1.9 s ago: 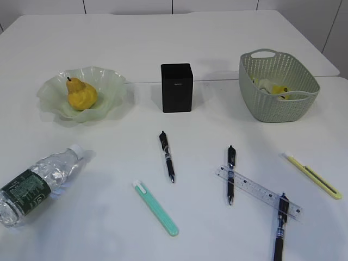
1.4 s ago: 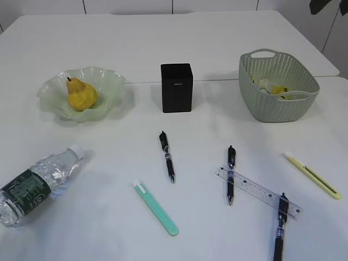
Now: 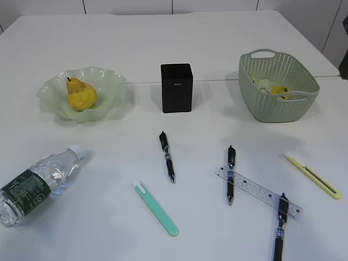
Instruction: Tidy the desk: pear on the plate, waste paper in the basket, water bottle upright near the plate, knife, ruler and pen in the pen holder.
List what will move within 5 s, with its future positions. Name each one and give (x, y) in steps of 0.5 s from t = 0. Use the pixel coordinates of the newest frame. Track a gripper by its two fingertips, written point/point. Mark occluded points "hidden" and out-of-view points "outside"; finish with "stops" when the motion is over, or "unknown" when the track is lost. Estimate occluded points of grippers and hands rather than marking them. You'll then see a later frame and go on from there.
robot's left gripper: outside outside outside outside outside outside outside outside outside outside/(11, 121) outside/(19, 117)
robot's right gripper: (345, 74)/outside outside outside outside stops

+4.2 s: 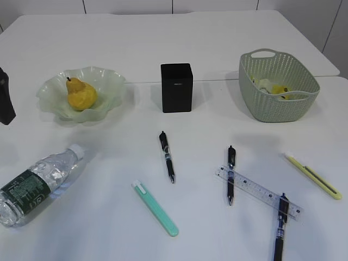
robot's left gripper: outside/(6, 121) outside/(11, 121) outside/(21, 124) (23, 122)/(49, 126) (28, 105)/(49, 109) (32, 105)/(54, 109) (48, 117)/(72, 124) (46, 133)/(68, 142) (43, 147)/(65, 156) (47, 154)/(68, 163) (42, 163)/(64, 172)

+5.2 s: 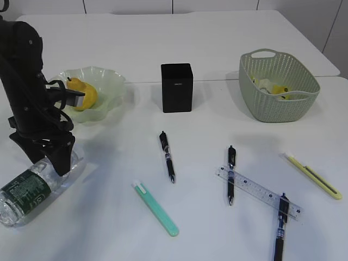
clear water bottle with green label: (40, 185) (40, 186) (39, 186) (39, 186) (39, 176) (41, 158) (38, 145) (38, 114) (25, 114) (18, 100) (14, 89)
robot's left gripper: (41, 163)/(64, 172) (43, 173)/(65, 183) (43, 177)/(61, 185) (44, 179)/(57, 185) (47, 179)/(60, 185) (54, 151)/(68, 155) (46, 137)/(62, 140) (46, 103)/(63, 105) (28, 103)/(47, 104) outside/(21, 77) (6, 74)/(26, 73)

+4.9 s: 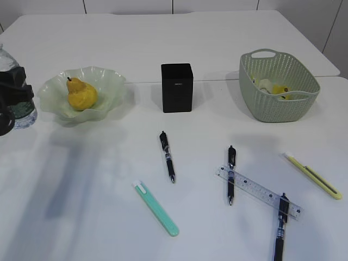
clear water bottle with green label: (12, 89) (27, 98) (40, 118) (45, 118) stops
robot's left gripper: (4, 72)/(24, 71) (29, 90)/(47, 90) (39, 109)/(57, 110) (46, 109)/(63, 110) (47, 109)/(64, 110) (47, 109)/(65, 110) (42, 108)/(67, 111) (41, 99)/(66, 100) (36, 89)/(63, 91) (23, 72)/(52, 77) outside/(29, 48)

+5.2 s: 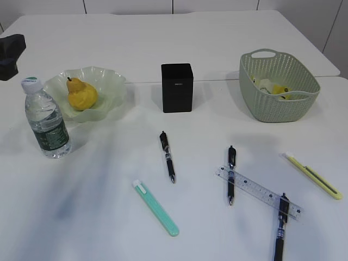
robot's left gripper: outside/(23, 43) outside/(9, 44) outside outside outside outside outside outside outside outside outside
robot's right gripper: outside (334, 110)/outside (309, 113)/(334, 114) (309, 131)/(333, 131) (299, 128)/(320, 124) (298, 141)/(316, 136) (295, 149)/(313, 144) (293, 151)/(310, 145) (292, 161)/(308, 154) (292, 165)/(308, 157) (292, 169)/(308, 161)

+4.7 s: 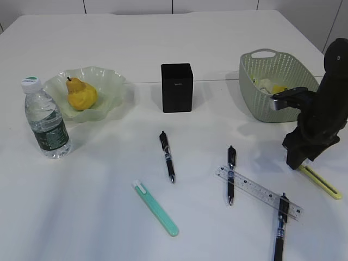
yellow utility knife: (313, 176) (313, 176) (313, 176) (313, 176) (313, 176) (313, 176) (313, 176) (311, 177) (309, 178) (301, 168) (285, 148)
robot's right gripper: (293, 166)/(308, 158) (292, 169)/(308, 161) (293, 170)/(308, 162) (294, 176)/(309, 168) (293, 174)/(308, 167) (292, 176)/(307, 168) (293, 177)/(309, 170) (299, 178)/(311, 172) (304, 178)/(309, 175) (297, 169)/(301, 167) (273, 138)/(278, 138)

